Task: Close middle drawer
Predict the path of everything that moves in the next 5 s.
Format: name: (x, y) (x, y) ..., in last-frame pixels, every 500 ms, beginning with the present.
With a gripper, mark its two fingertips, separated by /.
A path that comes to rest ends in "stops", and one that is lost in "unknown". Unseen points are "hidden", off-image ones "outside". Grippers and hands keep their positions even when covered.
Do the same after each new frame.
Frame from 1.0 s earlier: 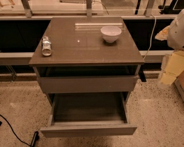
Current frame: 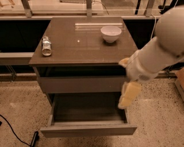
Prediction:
robot gripper: (119, 63)/(121, 107) (101, 81)/(102, 121) (97, 86)/(98, 123) (97, 91)/(97, 127) (95, 103)/(93, 139) (90, 117)/(89, 137) (88, 130)/(88, 133) (87, 134)/(87, 136) (86, 136)/(86, 137) stops

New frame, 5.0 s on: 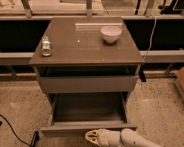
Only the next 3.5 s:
gray wooden drawer: (89, 114) (89, 109) (89, 105) (89, 102) (89, 100) (89, 98) stops
robot gripper: (85, 135)/(85, 136) (86, 129)/(86, 131) (86, 123)/(86, 124) (84, 112)/(84, 113) (83, 109)/(83, 110) (83, 108)/(83, 109) (81, 108)/(81, 110) (80, 108)/(80, 110)

